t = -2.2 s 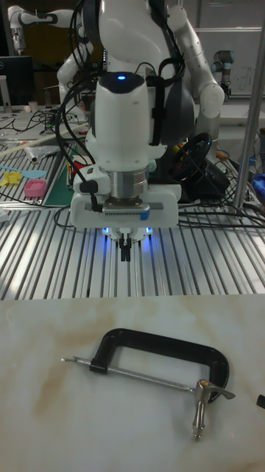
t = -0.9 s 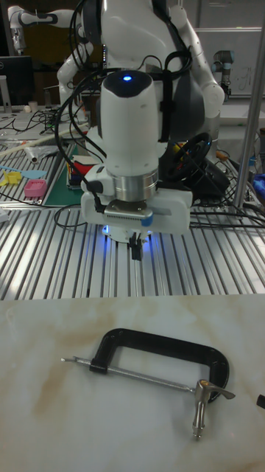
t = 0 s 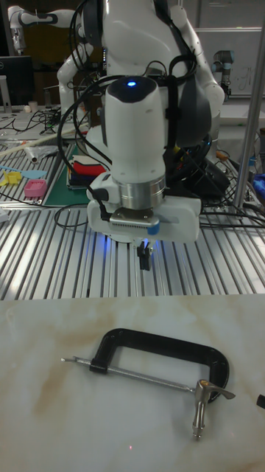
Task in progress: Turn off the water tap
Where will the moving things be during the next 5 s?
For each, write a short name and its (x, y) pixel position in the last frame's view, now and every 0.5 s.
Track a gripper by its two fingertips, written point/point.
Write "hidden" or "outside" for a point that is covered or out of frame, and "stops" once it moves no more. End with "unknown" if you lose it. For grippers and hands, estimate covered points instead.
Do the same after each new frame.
robot gripper: (142, 269)/(147, 270) (142, 269)/(147, 270) (142, 270)/(147, 271) (142, 270)/(148, 271) (144, 272)/(149, 273) (150, 282)/(155, 283) (167, 297)/(173, 299) (185, 312)/(190, 314) (192, 319)/(198, 321) (194, 321)/(200, 323) (195, 321)/(201, 323)

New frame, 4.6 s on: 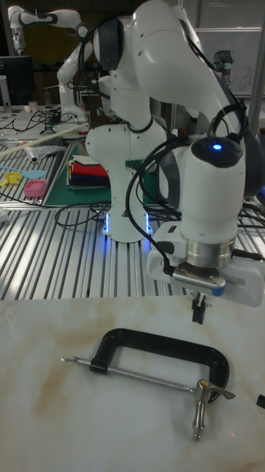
robot gripper: (195, 322)/(200, 324) (195, 321)/(201, 323) (207, 332)/(213, 334) (219, 343)/(225, 345) (229, 355)/(235, 356) (232, 368)/(237, 370) (232, 375)/(237, 377) (232, 382)/(238, 384) (231, 388)/(236, 390) (229, 394)/(235, 396) (228, 400)/(233, 402)

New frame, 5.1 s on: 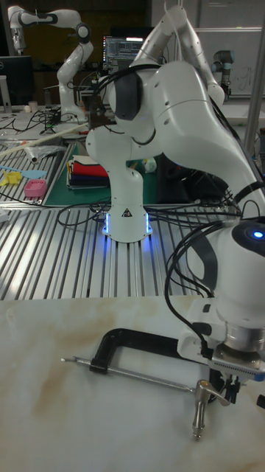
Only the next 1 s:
metal water tap handle: (212, 392) (207, 393) (202, 395)
robot gripper: (227, 401)/(233, 403) (220, 405)/(225, 407) (212, 409)/(218, 411)

